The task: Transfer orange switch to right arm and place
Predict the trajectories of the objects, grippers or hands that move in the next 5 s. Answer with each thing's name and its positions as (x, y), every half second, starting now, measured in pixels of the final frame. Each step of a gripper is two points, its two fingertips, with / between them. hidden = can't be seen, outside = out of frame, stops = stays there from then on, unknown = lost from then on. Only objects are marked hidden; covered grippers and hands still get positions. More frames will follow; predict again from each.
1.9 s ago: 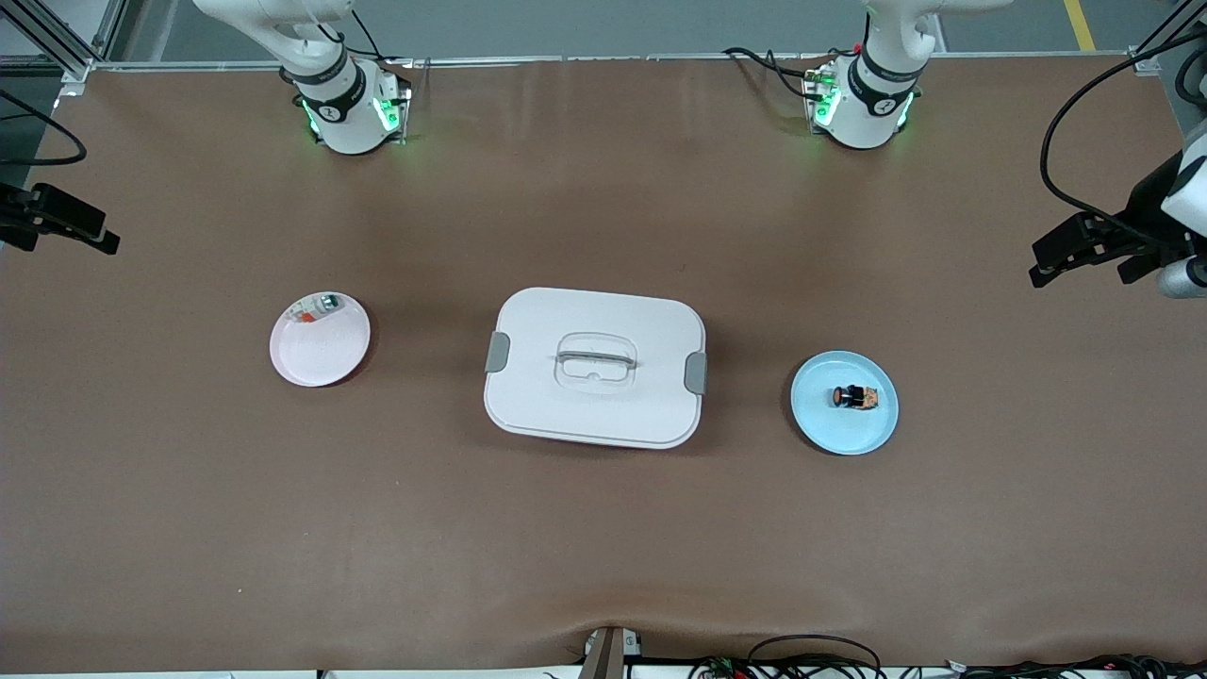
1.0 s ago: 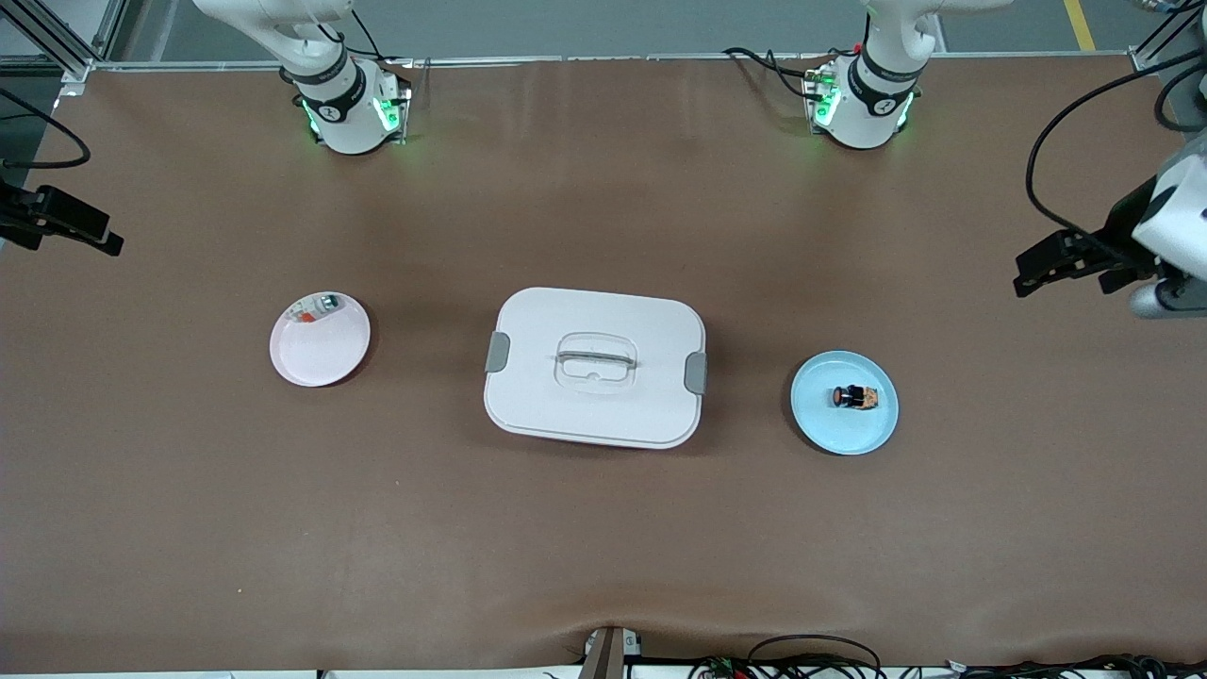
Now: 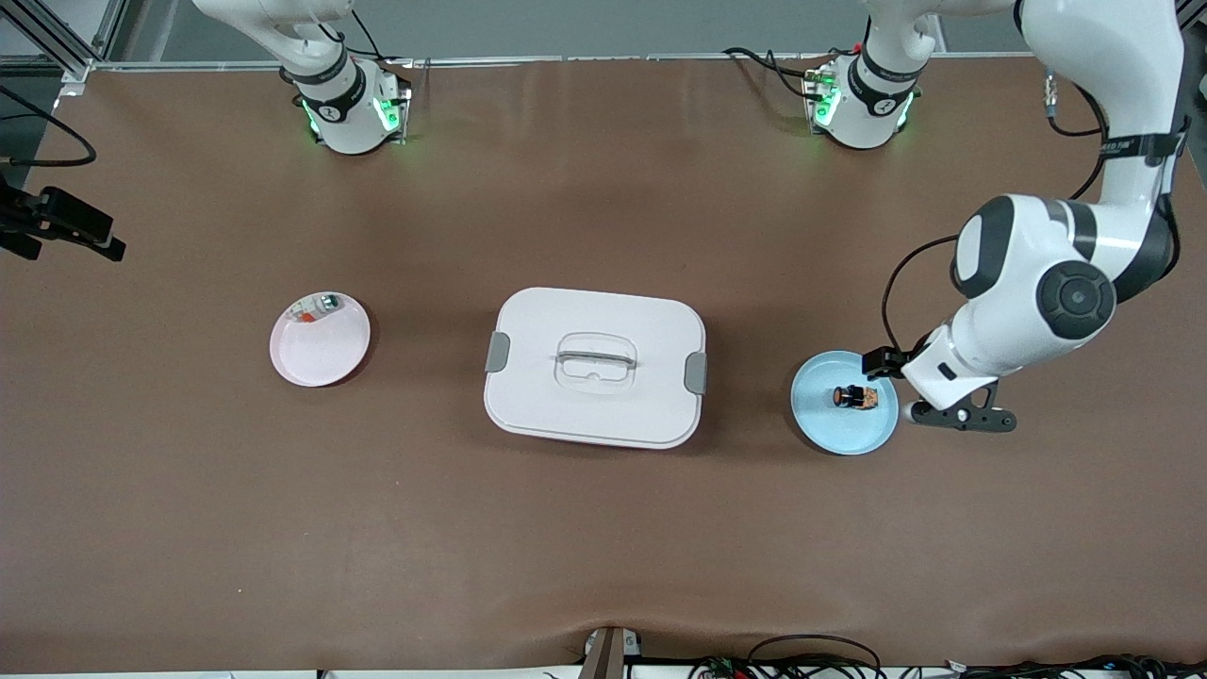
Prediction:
robot's left gripper: (872, 375)/(930, 381) (852, 393)/(906, 400) (847, 396)/(900, 402) (863, 391)/(919, 397) (884, 401)/(944, 407) (853, 409)/(908, 414) (841, 399)/(893, 402) (837, 395)/(888, 398) (832, 395)/(882, 399) (829, 399)/(877, 403) (833, 400)/(869, 403)

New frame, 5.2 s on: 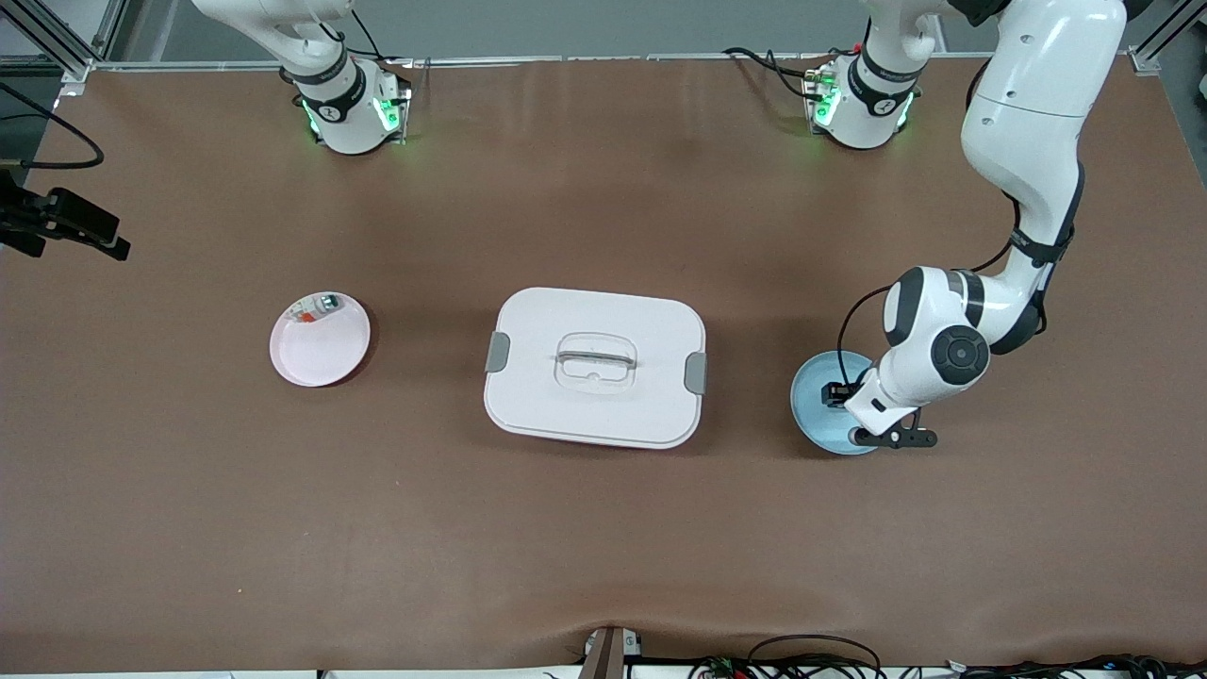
orange and black switch: (856, 398) (836, 376) (815, 355) (731, 276) (644, 211) (594, 202) (560, 218) (550, 223) stops
robot's left gripper: (831, 401)/(867, 402) (834, 411)/(870, 402) (809, 375)/(842, 354) (726, 296)/(755, 269) (633, 229)/(658, 197) (575, 238)/(586, 196) (545, 263)/(557, 219) (535, 261)/(548, 218) stops
robot's right gripper: (44, 250)/(123, 253) (44, 250)/(123, 253) (43, 251)/(122, 253) (39, 254)/(120, 253) (45, 256)/(124, 256) (67, 271)/(140, 271) (171, 266)/(217, 252) (290, 275)/(329, 262) (378, 260)/(415, 244) (452, 236)/(494, 217) (501, 231)/(550, 210)

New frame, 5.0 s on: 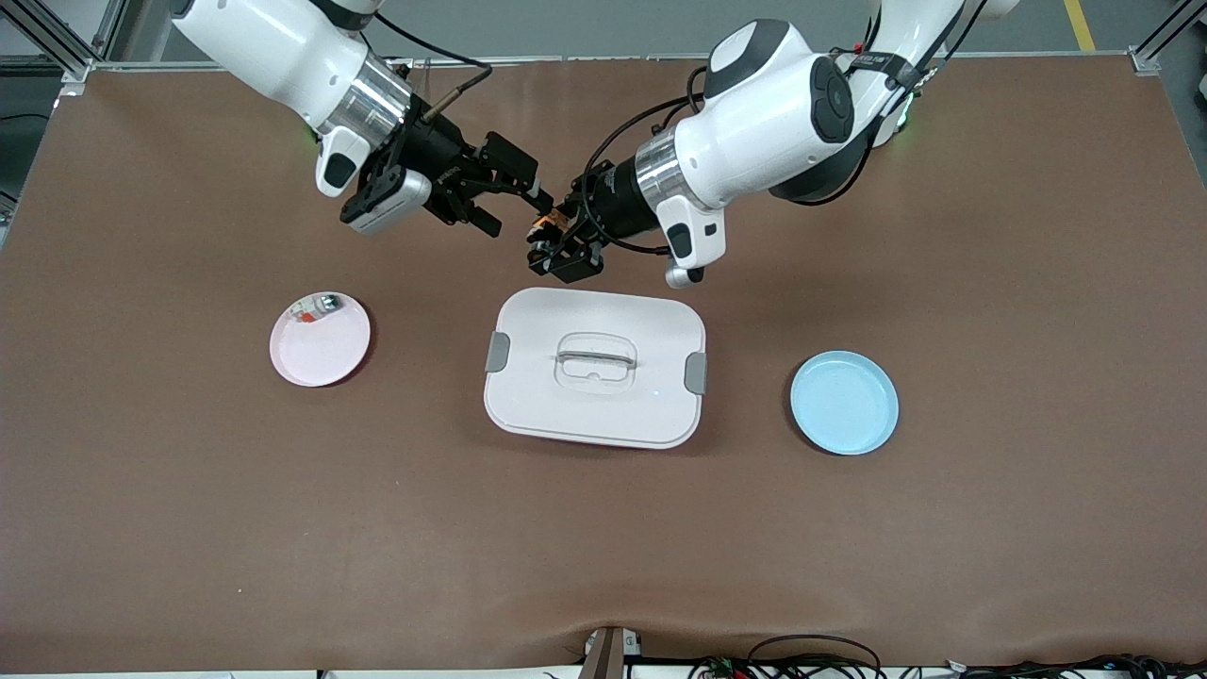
orange and black switch: (547, 226) (547, 226) (547, 226) (547, 226) (547, 230) (544, 249) (517, 266) (397, 284) (310, 295) (297, 305) (289, 316)
robot's left gripper: (534, 267)/(546, 223) (534, 267)/(546, 224) (535, 268)/(547, 224) (534, 267)/(546, 224) (535, 268)/(547, 224) (542, 279)/(556, 221) (582, 292)/(593, 230) (648, 279)/(668, 221) (771, 271)/(809, 223) (867, 279)/(915, 239) (905, 280)/(973, 260)
robot's right gripper: (501, 231)/(550, 210) (504, 242)/(553, 222) (522, 253)/(569, 236) (552, 244)/(573, 238) (554, 245)/(572, 238) (555, 248)/(574, 242) (513, 266)/(533, 255) (389, 287)/(408, 271) (281, 304)/(293, 283) (269, 316)/(278, 296) (273, 328)/(282, 310)

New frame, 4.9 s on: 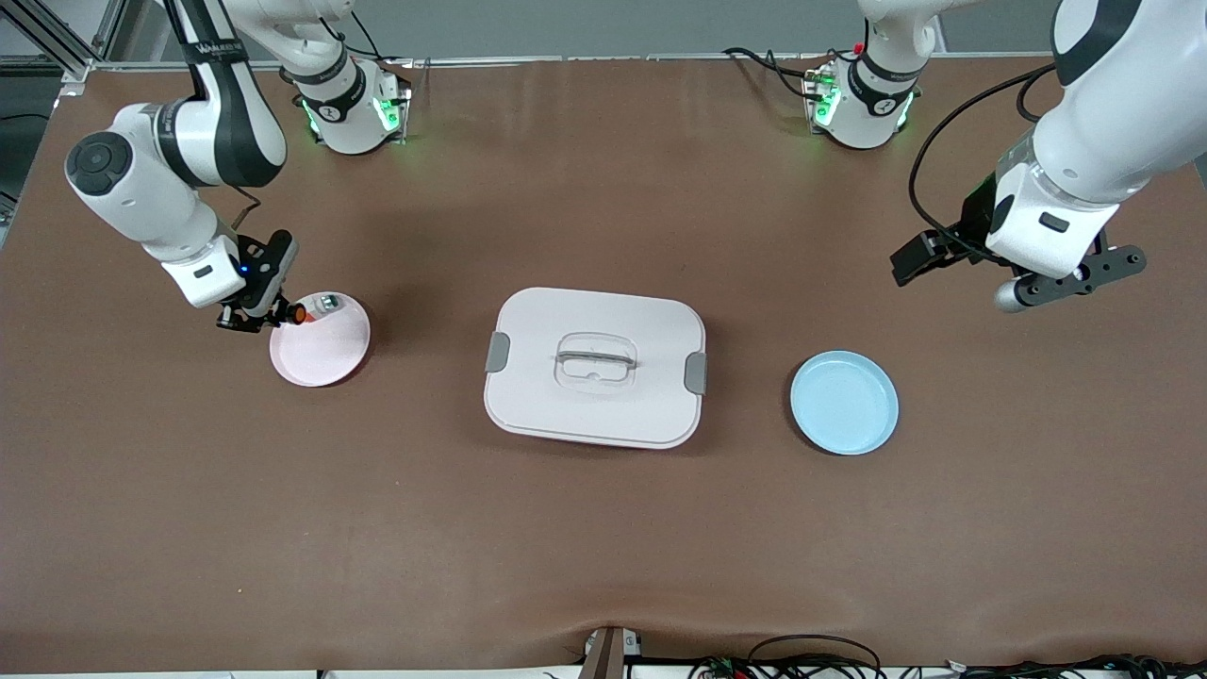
orange and black switch: (287, 313) (300, 329) (311, 342) (318, 344) stops
robot's left gripper: (898, 278)/(963, 258) (915, 277)/(989, 267) (956, 283)/(1032, 277) (980, 290)/(1058, 285) (992, 292)/(1069, 286) (990, 291)/(1069, 286) (1006, 280)/(1086, 276) (1022, 264)/(1099, 261) (1008, 264)/(1084, 263) (993, 265)/(1070, 266) (992, 265)/(1069, 266)
robot's right gripper: (273, 325)/(282, 307) (283, 343)/(291, 326) (301, 352)/(308, 335) (311, 356)/(318, 339) (315, 355)/(322, 339) (313, 363)/(325, 333) (307, 367)/(323, 323) (279, 358)/(299, 310) (238, 334)/(275, 291) (184, 300)/(238, 272) (117, 276)/(185, 267)

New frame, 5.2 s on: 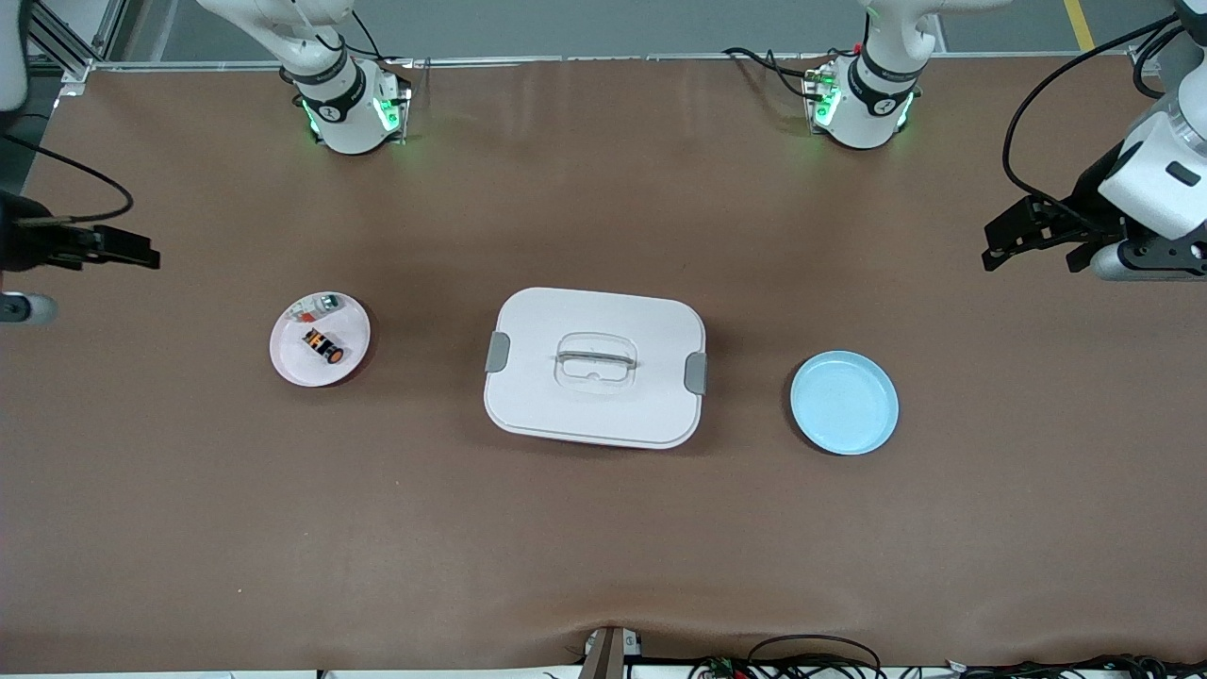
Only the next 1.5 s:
robot's right gripper: (81, 261)/(153, 260) (35, 257)/(113, 259) (20, 253)/(100, 255) (23, 237)/(103, 238)

